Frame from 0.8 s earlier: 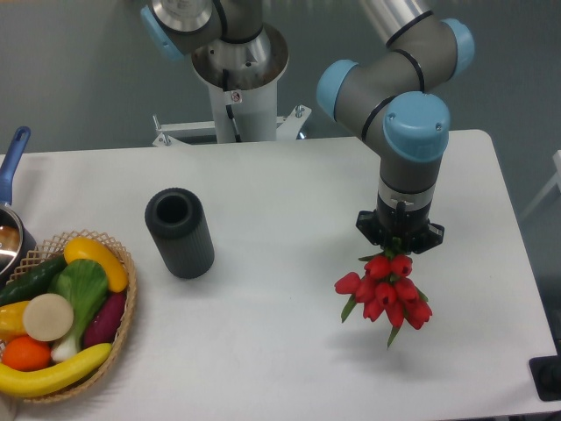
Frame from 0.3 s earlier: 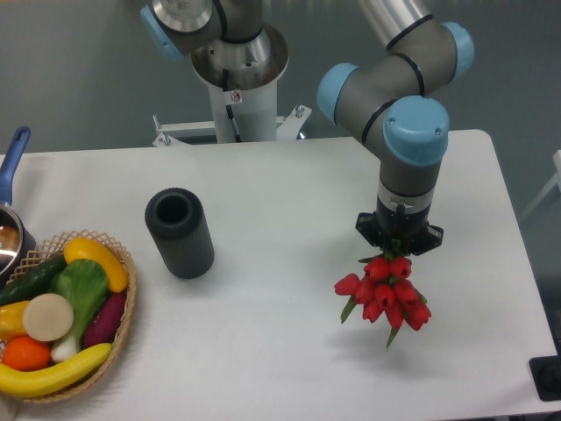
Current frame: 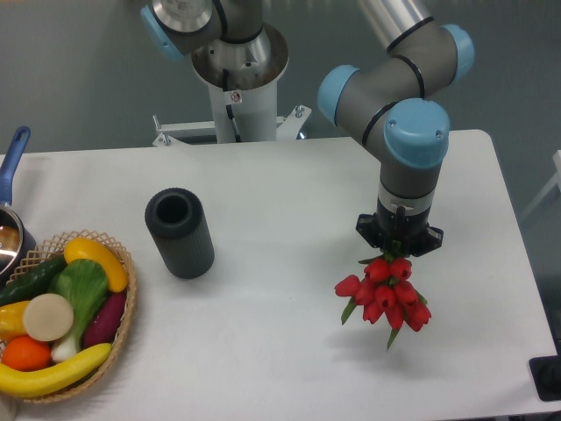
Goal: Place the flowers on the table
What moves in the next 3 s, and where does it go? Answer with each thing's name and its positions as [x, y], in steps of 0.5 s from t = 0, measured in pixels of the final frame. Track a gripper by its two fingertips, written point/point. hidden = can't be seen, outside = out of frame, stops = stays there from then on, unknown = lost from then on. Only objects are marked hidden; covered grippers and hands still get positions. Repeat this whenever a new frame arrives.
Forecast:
bunch of red tulips: [387, 288] [380, 304] [374, 323] [368, 338] [363, 341] stops
gripper: [394, 259]/[393, 259] [391, 275]/[389, 274] [382, 298]/[380, 298] [383, 308]/[375, 306] [409, 313]/[360, 299] [426, 303]/[374, 291] [442, 275]/[389, 266]

